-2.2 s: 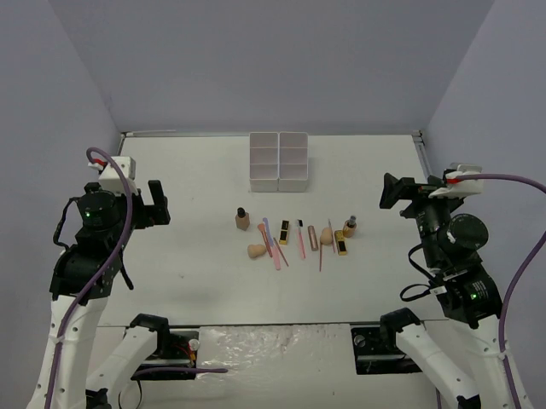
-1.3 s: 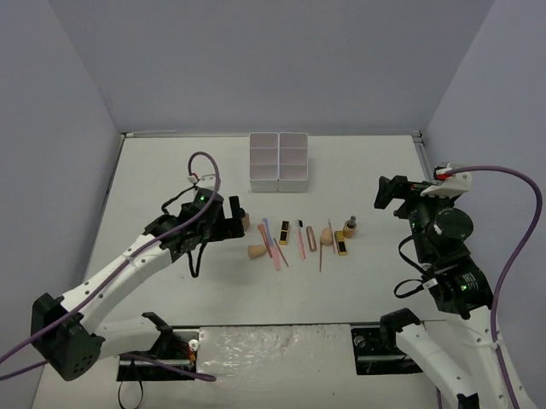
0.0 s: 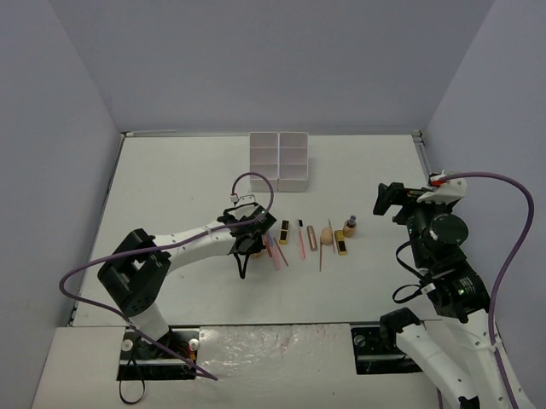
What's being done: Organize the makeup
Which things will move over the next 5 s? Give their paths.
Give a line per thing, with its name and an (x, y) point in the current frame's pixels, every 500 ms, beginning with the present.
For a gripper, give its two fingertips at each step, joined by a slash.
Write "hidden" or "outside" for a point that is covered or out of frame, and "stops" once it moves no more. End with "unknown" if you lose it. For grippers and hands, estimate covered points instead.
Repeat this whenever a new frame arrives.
gourd-shaped beige makeup sponge: (257, 251) (253, 206) (250, 142) (257, 138) (259, 137) (261, 141) hidden hidden hidden hidden hidden
robot's left gripper: (252, 247)/(253, 247) (253, 222)/(254, 222) (247, 139)/(249, 139) (260, 138)/(261, 138) (257, 138)/(258, 138) (258, 138)/(260, 138) (253, 137)/(264, 138) (259, 149)/(279, 151) (297, 220)/(316, 226) (313, 234)/(331, 239) (314, 237)/(331, 242)
robot's right gripper: (381, 184)/(421, 187) (380, 184)/(420, 188) (377, 185)/(417, 187) (363, 188)/(401, 185) (357, 190)/(395, 186) (355, 191)/(393, 187) (354, 193)/(390, 188) (352, 194)/(389, 189) (361, 192)/(399, 190) (370, 195)/(408, 196) (371, 197)/(409, 199)

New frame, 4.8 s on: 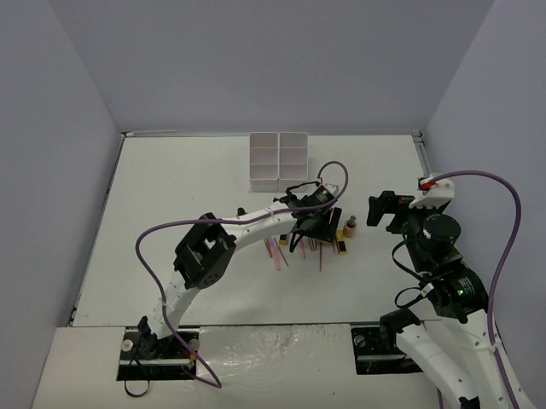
robot's left gripper: (314, 237)/(331, 242) (317, 237)/(333, 242) (320, 238)/(334, 242) (323, 240)/(326, 241) (304, 200)/(306, 202) (259, 146)/(261, 149) (258, 144)/(259, 147) (261, 141)/(262, 144) (262, 138)/(264, 145) (263, 137)/(265, 146) (262, 141)/(264, 152)
robot's right gripper: (371, 197)/(409, 198) (371, 197)/(410, 199) (373, 198)/(412, 199) (374, 198)/(413, 200) (374, 198)/(412, 200) (369, 198)/(408, 199) (366, 199)/(404, 199) (363, 200)/(400, 199) stops

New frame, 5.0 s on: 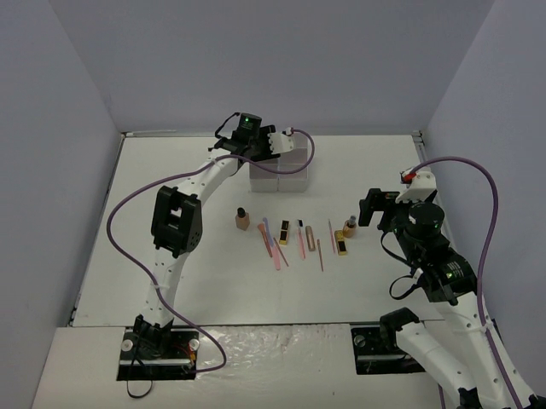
rose gold lipstick tube: (310, 239) (310, 239) (310, 239) (310, 239) (313, 239) (311, 239) (311, 239) hidden hidden (289, 134) (291, 133)
robot's left gripper: (262, 141)/(264, 152) (262, 136)/(265, 151) (240, 107)/(259, 132) (175, 135)/(212, 141) (164, 219)/(198, 217) (160, 227)/(194, 225) (162, 225)/(195, 224) (161, 228)/(194, 227) (160, 230)/(194, 229) (159, 237)/(192, 237) (158, 235)/(192, 235)
robot's right gripper: (361, 201)/(398, 200) (360, 201)/(397, 200) (354, 202)/(390, 200) (316, 211)/(348, 208) (298, 226)/(323, 225) (301, 233)/(317, 232) (308, 234)/(313, 234) (298, 173)/(304, 172) (303, 134)/(309, 135) (284, 134)/(289, 132) (287, 133)/(291, 129)

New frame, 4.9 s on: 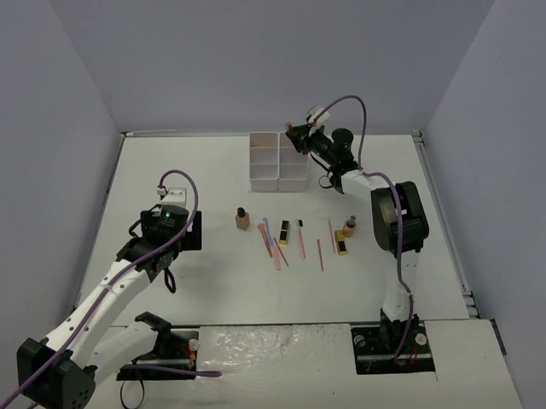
robot's right gripper: (287, 133)/(291, 129) (289, 138)/(292, 134) (289, 134)/(293, 129) (288, 137)/(292, 133) (287, 145)/(296, 134) (281, 133)/(298, 124) (279, 216)/(298, 214) (278, 230)/(291, 230) (282, 230)/(288, 231) (277, 185)/(284, 183) (299, 137)/(303, 131)

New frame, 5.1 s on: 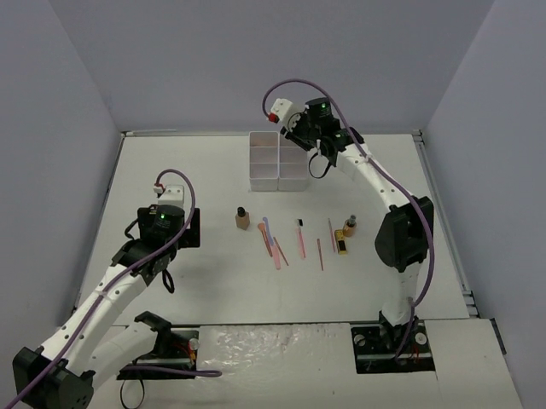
robot's right gripper: (297, 138)/(301, 132) (291, 144)/(293, 138) (290, 144)/(292, 138) (289, 148)/(292, 133) (312, 149)/(330, 138) (333, 225)/(348, 225) (334, 238)/(347, 239) (334, 243)/(347, 243) (335, 244)/(346, 243) (336, 240)/(343, 239) (325, 210)/(331, 209)

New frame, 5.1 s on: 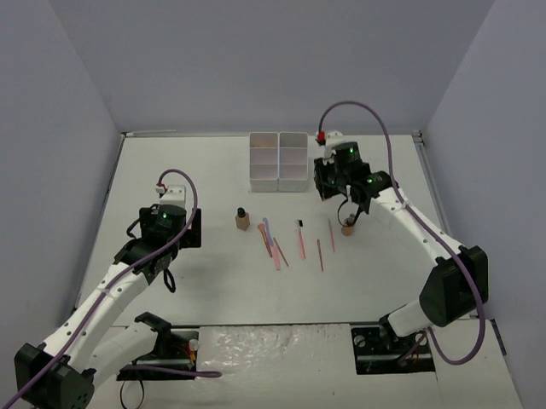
thin copper makeup brush: (320, 255) (320, 255) (320, 255) (320, 255) (320, 255) (320, 255) (320, 255) (320, 255) (318, 249) (308, 215) (293, 158)
robot's right gripper: (318, 185)/(324, 183) (297, 152)/(300, 146) (292, 142)/(294, 136) (292, 144)/(293, 138) (287, 146)/(290, 132) (300, 155)/(315, 145) (313, 230)/(325, 229) (317, 248)/(325, 248) (318, 247)/(320, 247) (302, 194)/(304, 193) (292, 156)/(294, 156)

